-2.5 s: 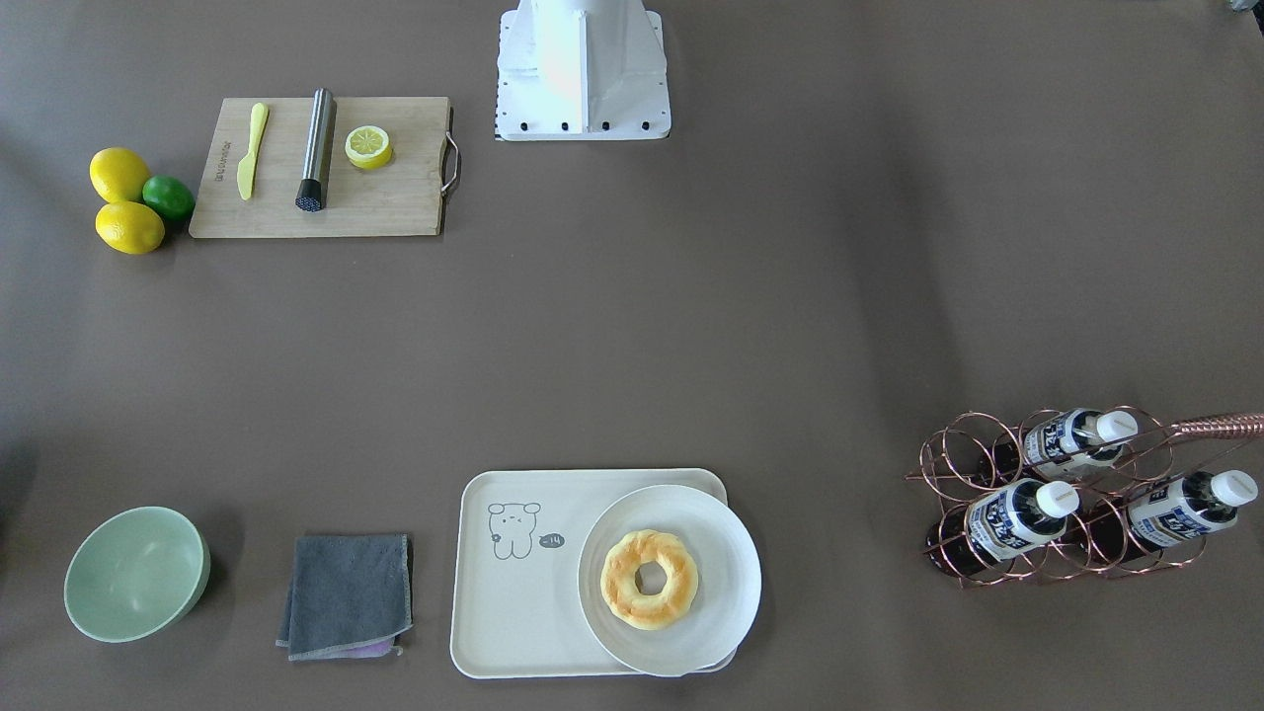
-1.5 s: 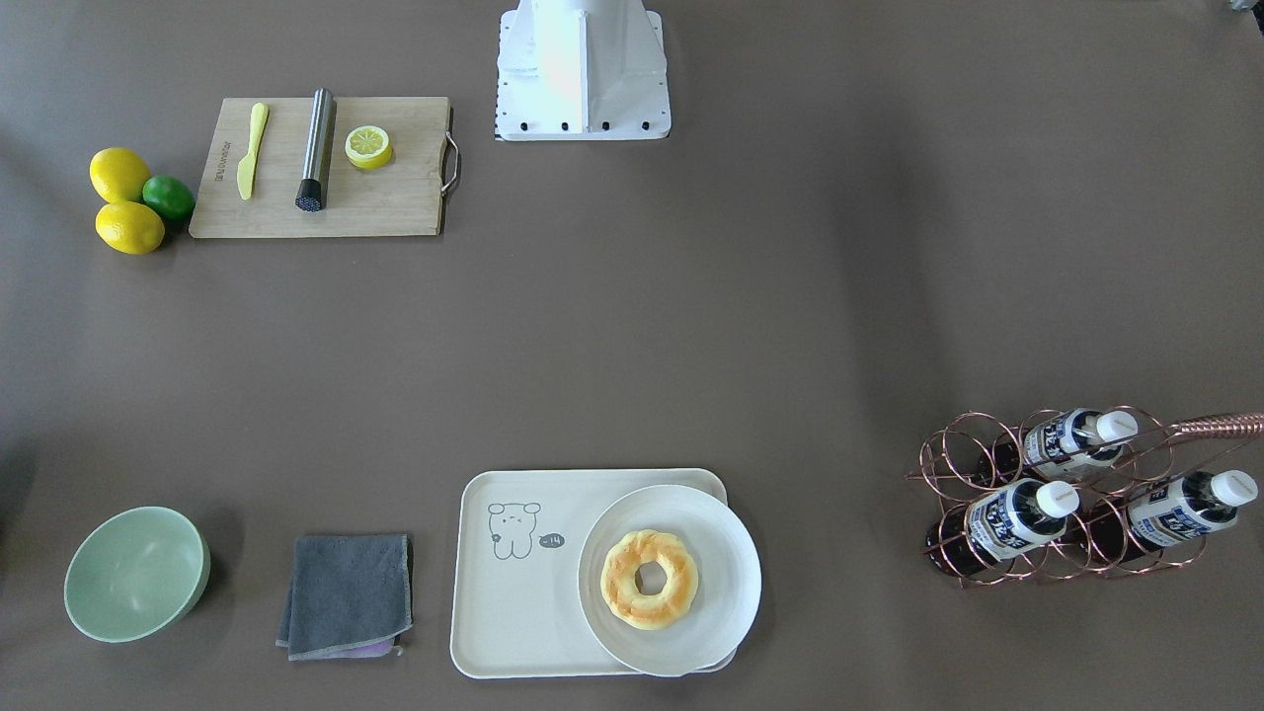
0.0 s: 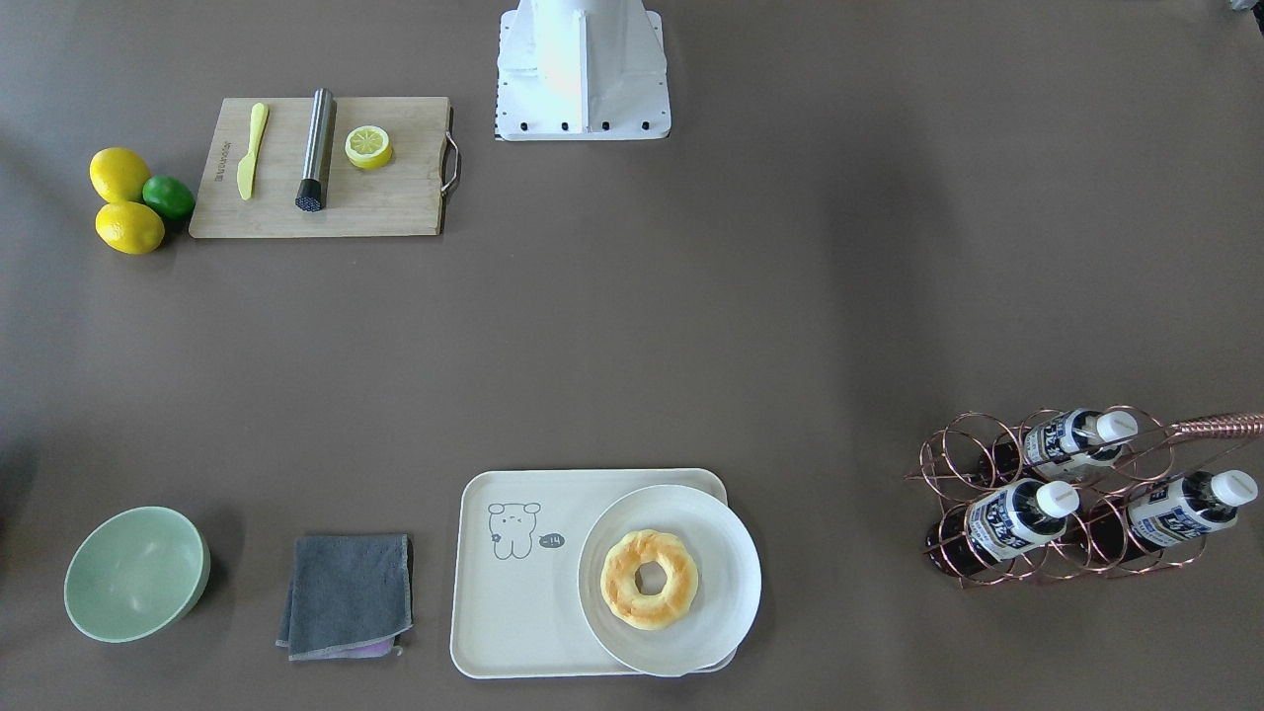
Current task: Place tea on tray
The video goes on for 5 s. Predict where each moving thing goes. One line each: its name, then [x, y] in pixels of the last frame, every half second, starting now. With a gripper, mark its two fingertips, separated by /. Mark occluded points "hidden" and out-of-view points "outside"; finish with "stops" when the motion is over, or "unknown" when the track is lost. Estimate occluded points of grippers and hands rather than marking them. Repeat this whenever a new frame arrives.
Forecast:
robot's left gripper: outside outside [1241, 306]/[1160, 292] [1185, 336]/[1104, 326] [1144, 391]/[1072, 382] [1140, 424]/[1067, 414] [1160, 433]/[1089, 423] [1157, 435]/[1090, 427] [1148, 444]/[1091, 437] [1134, 445]/[1101, 440] [1163, 441]/[1128, 436]

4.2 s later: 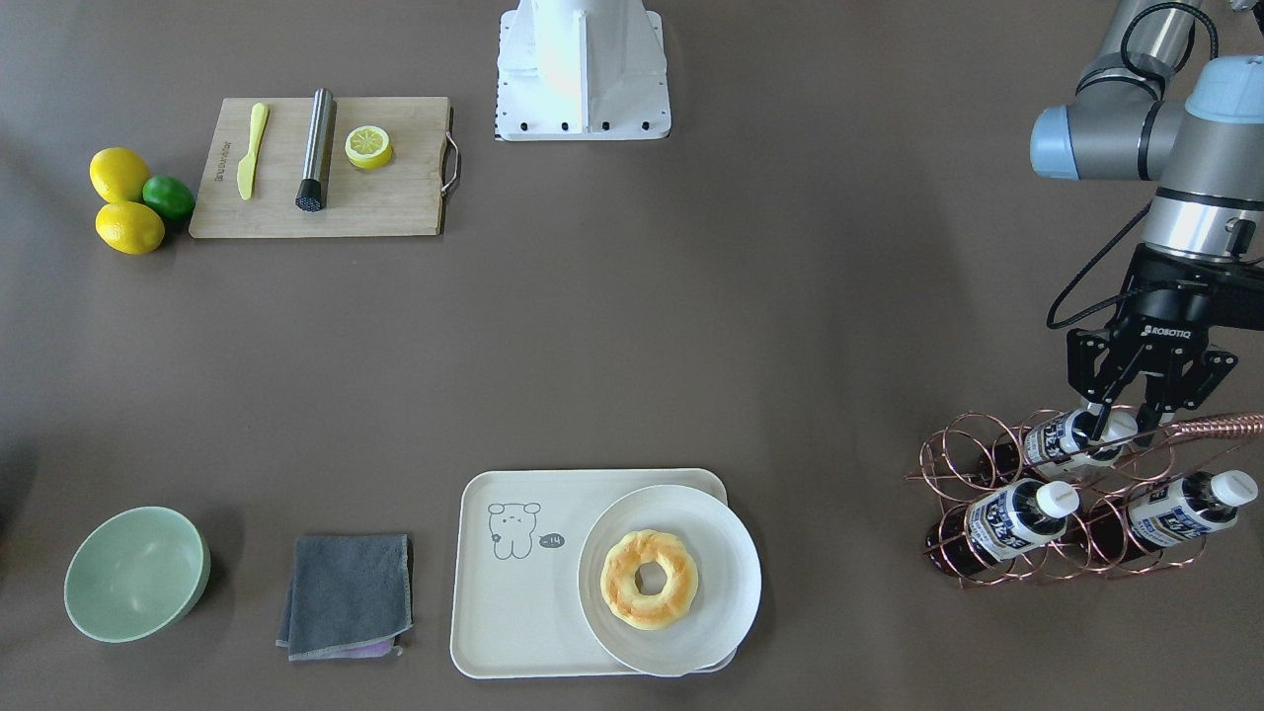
tea bottle with white cap: [1051, 446] [1067, 446] [1080, 421] [1090, 384] [1101, 347] [949, 325] [744, 309] [611, 298] [601, 298] stops
robot's left gripper: [1142, 445]/[1092, 439] [1144, 445]/[1110, 440] [1187, 428]/[1151, 422] outside/[1247, 352] outside/[1227, 287] [985, 306]/[945, 295] [706, 271]/[673, 262] [616, 266]/[586, 258] [606, 266]/[577, 258] [607, 266]/[578, 259] [634, 241]/[557, 217]

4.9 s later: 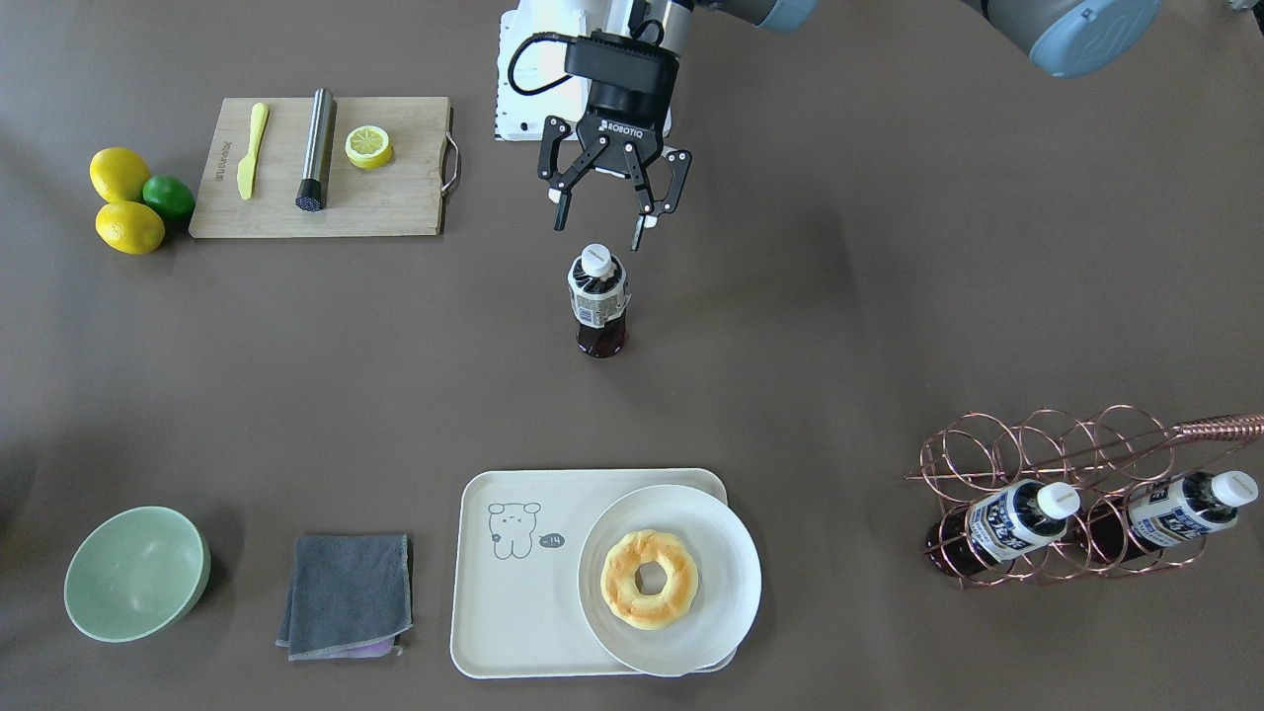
robot's left gripper: [628, 254]/[564, 235] [721, 240]/[633, 204] [913, 258]/[831, 234] [1087, 238]/[1004, 217] [1155, 267]/[1076, 242] [1172, 265]/[1096, 243] [1188, 267]/[1112, 248] stops
robot's right gripper: outside [22, 338]/outside [340, 284]/[247, 320] [558, 180]/[469, 211] [612, 226]/[526, 244] [644, 233]/[561, 248] [645, 255]/[570, 267] [646, 268]/[579, 279] [632, 268]/[569, 279] [631, 267]/[577, 277] [622, 267]/[592, 273]

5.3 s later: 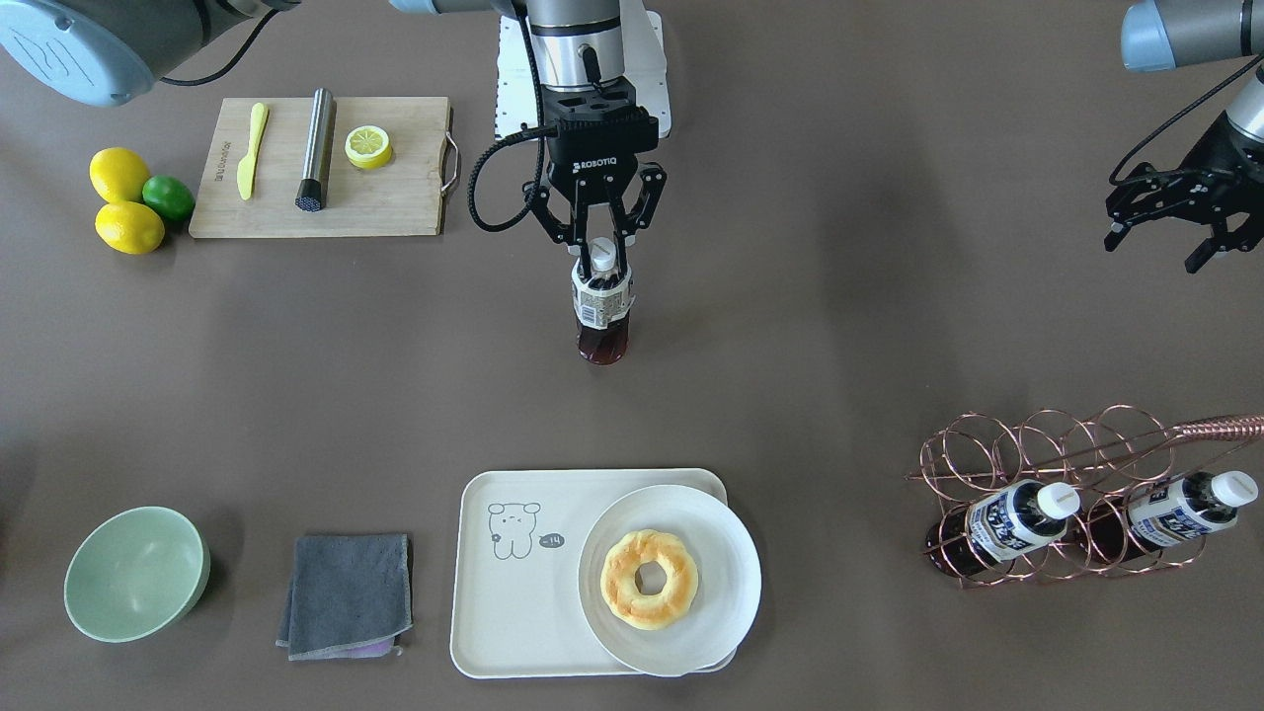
tea bottle with white cap: [602, 306] [548, 390] [523, 480] [500, 563] stops
robot's left gripper: [1187, 273]/[1111, 252] [1189, 270]/[1113, 250] [1200, 267]/[1122, 247] [1211, 267]/[1132, 247] [1211, 269]/[1131, 249] [1211, 269]/[1131, 249] [1211, 268]/[1131, 248] [1239, 255]/[1161, 234] outside outside outside
robot's right gripper: [621, 270]/[591, 276] [560, 369]/[525, 372] [521, 516]/[484, 519] [510, 559]/[473, 563] [511, 562]/[474, 565] [540, 553]/[455, 560] [473, 545]/[360, 552] [185, 431]/[77, 436] outside outside outside

